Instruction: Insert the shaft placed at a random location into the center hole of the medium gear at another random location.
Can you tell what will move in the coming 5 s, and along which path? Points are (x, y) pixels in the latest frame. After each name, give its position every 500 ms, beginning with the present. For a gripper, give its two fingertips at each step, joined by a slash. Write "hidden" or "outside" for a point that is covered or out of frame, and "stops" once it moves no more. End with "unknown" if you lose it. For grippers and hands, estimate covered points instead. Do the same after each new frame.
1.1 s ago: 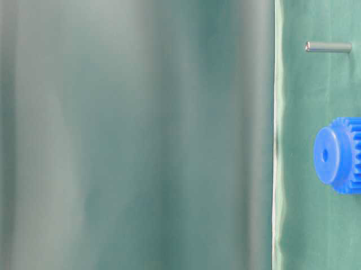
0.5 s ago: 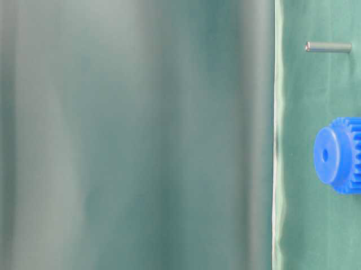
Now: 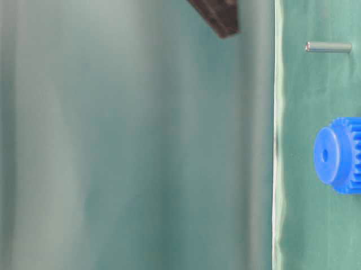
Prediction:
metal shaft: (329, 47) (329, 47) (329, 47) (329, 47) (297, 48) (274, 61) (271, 84) (272, 135) (280, 156) (302, 156) (302, 157)
black robot gripper: (235, 32)/(223, 36) (307, 51)/(290, 49) (317, 54)/(305, 52) (314, 54)/(308, 53) (281, 55)/(277, 54) (257, 69)/(254, 67) (254, 92)/(251, 90) (254, 143)/(251, 141) (261, 165)/(258, 163) (283, 166)/(279, 163) (283, 167)/(279, 165)

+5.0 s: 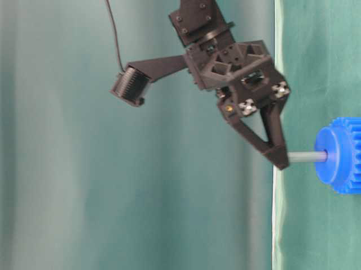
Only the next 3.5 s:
metal shaft: (302, 157) (285, 156) (301, 155) (317, 156) (336, 155) hidden hidden (340, 155)
black robot gripper: (283, 167)/(279, 165) (266, 166)/(263, 163) (282, 165)/(278, 162) (298, 166)/(293, 164) (316, 165)/(311, 163) (323, 167)/(313, 163) (326, 169)/(310, 163) (288, 167)/(275, 160)

